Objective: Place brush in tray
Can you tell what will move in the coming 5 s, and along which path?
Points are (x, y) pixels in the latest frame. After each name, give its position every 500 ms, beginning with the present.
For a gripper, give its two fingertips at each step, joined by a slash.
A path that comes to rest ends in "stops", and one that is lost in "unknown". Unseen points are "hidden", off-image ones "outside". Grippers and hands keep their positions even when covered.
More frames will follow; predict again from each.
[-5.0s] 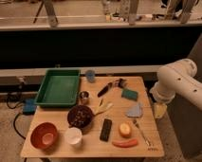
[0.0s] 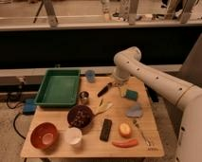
robot's right gripper: (120, 97)/(111, 81) (118, 96)/(108, 80) (116, 96)/(106, 81) (115, 95)/(106, 80) (114, 95)/(105, 81) (114, 95)/(106, 81) (114, 96)/(107, 82) (113, 96)/(107, 82) (114, 97)/(107, 83) (113, 96)/(108, 85) (113, 93)/(110, 87)

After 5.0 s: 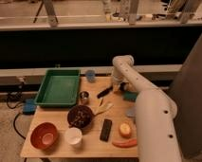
black-handled brush: (112, 90) (109, 89) (107, 87) (105, 86) (103, 85) (100, 84) (98, 83) (96, 81) (93, 80) (91, 79) (89, 78)
robot's right gripper: (113, 93)/(110, 87) (114, 88)/(114, 86) (116, 85)/(115, 83) (115, 82)/(115, 80) (112, 80)/(112, 78) (108, 79)/(107, 77) (105, 77)/(104, 76) (100, 76)/(99, 74) (95, 76)/(94, 74) (91, 76)/(91, 75) (89, 76)/(88, 75)

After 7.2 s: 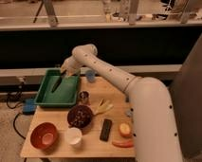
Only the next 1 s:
black-handled brush: (62, 78) (59, 84) (63, 86)
robot's right gripper: (63, 76)/(61, 74) (60, 83)/(55, 80) (68, 87)/(53, 79)

